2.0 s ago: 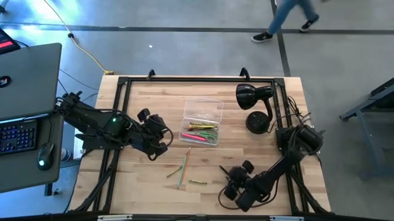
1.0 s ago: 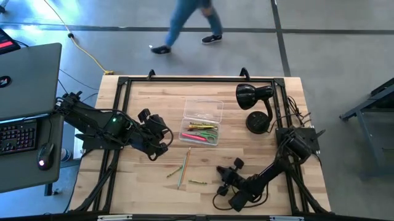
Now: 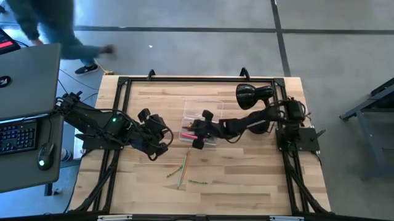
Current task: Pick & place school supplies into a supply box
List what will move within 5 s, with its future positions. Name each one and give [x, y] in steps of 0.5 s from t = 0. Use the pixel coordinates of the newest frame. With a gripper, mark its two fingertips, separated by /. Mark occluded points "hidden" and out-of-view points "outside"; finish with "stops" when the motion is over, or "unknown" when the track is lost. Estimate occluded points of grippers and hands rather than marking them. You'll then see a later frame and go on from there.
yellow-green crayon: [174, 172] [174, 172] [174, 172] [174, 172] [174, 172] [175, 172] [174, 170] [174, 167] [176, 159] [193, 136] [197, 131]
robot's left gripper: [167, 127]/[169, 130] [165, 129]/[167, 132] [168, 148]/[170, 151] [174, 174]/[174, 176] [177, 170]/[178, 173] [176, 169]/[177, 172] [176, 164]/[178, 167] [177, 163]/[178, 165] [180, 155]/[181, 156] [195, 129]/[196, 130] [199, 127]/[200, 131]
robot's right gripper: [191, 129]/[191, 128] [187, 128]/[189, 123] [206, 137]/[207, 132] [212, 147]/[214, 141] [213, 149]/[214, 143] stops

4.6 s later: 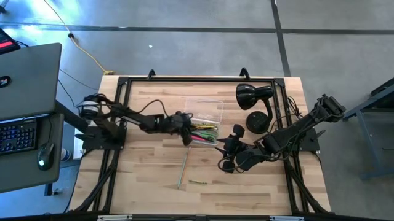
green crayon: [198, 182] [198, 182] [198, 182] [198, 182] hidden hidden hidden [201, 135] stops
robot's left gripper: [196, 128]/[197, 130] [200, 125]/[201, 129] [203, 122]/[204, 125] [199, 118]/[199, 122] [198, 116]/[198, 120] [182, 113]/[180, 117] [185, 121]/[184, 125] [183, 126]/[182, 130] [176, 158]/[177, 161] [181, 166]/[184, 168] [182, 162]/[185, 164]
robot's right gripper: [215, 148]/[217, 142] [212, 157]/[214, 151] [198, 181]/[198, 175] [198, 182]/[198, 177] [200, 178]/[200, 178] [205, 145]/[205, 145] [200, 136]/[200, 134] [194, 139]/[196, 136] [196, 153]/[197, 150] [199, 161]/[199, 157] [198, 161]/[199, 157]

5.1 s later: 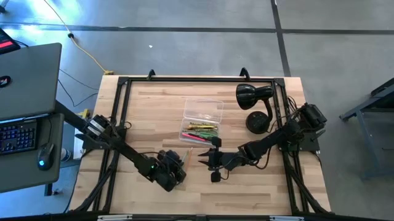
teal pencil: [180, 169] [177, 167] [176, 166] [176, 166] [180, 163] [182, 162] stops
robot's left gripper: [180, 160]/[182, 163] [177, 160]/[179, 163] [177, 160]/[179, 162] [178, 160]/[180, 161] [180, 158]/[182, 159] [182, 158]/[183, 159] [189, 149]/[189, 149] [179, 149]/[179, 150] [168, 160]/[170, 163] [174, 160]/[177, 166] [176, 157]/[180, 162]

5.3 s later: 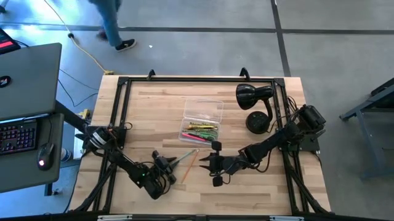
teal pencil: [182, 159] [183, 157] [193, 138] [201, 133] stops
orange pencil: [190, 166] [190, 166] [190, 166] [190, 166] [190, 166] [190, 166] [190, 166] [190, 165] [191, 167] [193, 167] [193, 149]
robot's left gripper: [176, 157]/[179, 161] [180, 158]/[180, 159] [192, 138]/[192, 139] [198, 131]/[199, 134] [198, 130]/[198, 133] [182, 115]/[182, 118] [177, 116]/[177, 118] [176, 117]/[176, 119] [175, 118]/[175, 120] [175, 118]/[175, 120] [171, 115]/[171, 116]
robot's right gripper: [200, 165]/[200, 162] [202, 170]/[202, 166] [209, 178]/[209, 174] [209, 174]/[210, 170] [203, 173]/[202, 169] [191, 171]/[190, 168] [187, 171]/[185, 168] [189, 171]/[186, 169] [192, 178]/[189, 176] [189, 179]/[188, 178] [179, 149]/[179, 149]

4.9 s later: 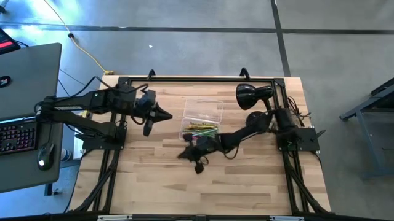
orange pencil: [192, 154] [199, 130] stops
robot's right gripper: [178, 160]/[178, 160] [191, 130]/[191, 130] [193, 133]/[193, 130] [194, 129]/[195, 126] [208, 128]/[208, 127] [214, 127]/[214, 127] [215, 129]/[215, 129] [221, 132]/[221, 132] [221, 132]/[221, 132] [218, 131]/[218, 131] [212, 129]/[212, 129]

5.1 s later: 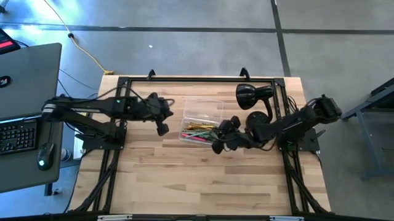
clear plastic supply box: [202, 122] [202, 122] [203, 123] [203, 124] [205, 124] [206, 124] [206, 124] [206, 124] [206, 125] [206, 126] [206, 131]
black marker: [196, 136] [196, 136] [197, 137] [197, 138] [199, 138] [199, 138] [199, 138] [199, 138] [200, 139] [201, 141] [204, 147]
yellow-green crayon: [198, 131] [198, 131] [199, 132] [199, 133] [201, 134] [201, 134] [201, 134] [201, 134] [202, 135] [202, 136] [204, 141]
green crayon: [202, 133] [202, 133] [202, 134] [203, 136] [204, 136] [205, 136] [205, 136] [205, 136] [205, 137] [206, 138] [209, 143]
teal pencil: [200, 133] [200, 133] [201, 134] [201, 136] [203, 136] [204, 136] [204, 136] [204, 136] [204, 137] [204, 138] [207, 143]
orange pencil: [201, 129] [201, 129] [202, 130] [203, 131] [205, 131] [205, 131] [205, 131] [205, 131] [205, 132] [205, 133] [207, 138]
robot's left gripper: [173, 113]/[173, 113] [182, 99]/[182, 99] [186, 95]/[186, 95] [193, 100]/[193, 100] [194, 102]/[194, 103] [194, 95]/[194, 95] [200, 90]/[200, 90] [201, 94]/[201, 94] [200, 91]/[200, 91] [202, 99]/[202, 99] [203, 109]/[203, 109]
robot's right gripper: [212, 130]/[212, 130] [209, 145]/[209, 145] [207, 148]/[207, 148] [206, 152]/[206, 152] [207, 154]/[207, 154] [213, 158]/[213, 158] [213, 157]/[213, 157] [213, 157]/[213, 157] [214, 158]/[214, 158] [215, 158]/[215, 158] [217, 155]/[217, 155]

